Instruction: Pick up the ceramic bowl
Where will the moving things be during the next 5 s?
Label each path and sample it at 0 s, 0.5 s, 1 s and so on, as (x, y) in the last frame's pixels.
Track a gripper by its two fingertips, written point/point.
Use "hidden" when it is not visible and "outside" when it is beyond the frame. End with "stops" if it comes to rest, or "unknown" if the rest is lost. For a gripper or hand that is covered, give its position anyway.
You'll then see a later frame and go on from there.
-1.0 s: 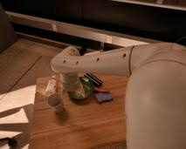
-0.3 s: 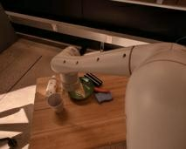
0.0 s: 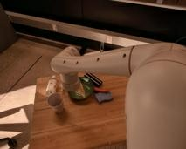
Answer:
robot's right gripper: (64, 99)/(83, 97) (64, 99)/(83, 97) (64, 99)/(83, 97) (63, 97)/(81, 95) (75, 78)/(92, 78) (79, 75)/(96, 76) (87, 80)/(103, 81) (84, 84)/(99, 85) (84, 86)/(98, 87) (83, 86)/(96, 88) (88, 87)/(91, 87)

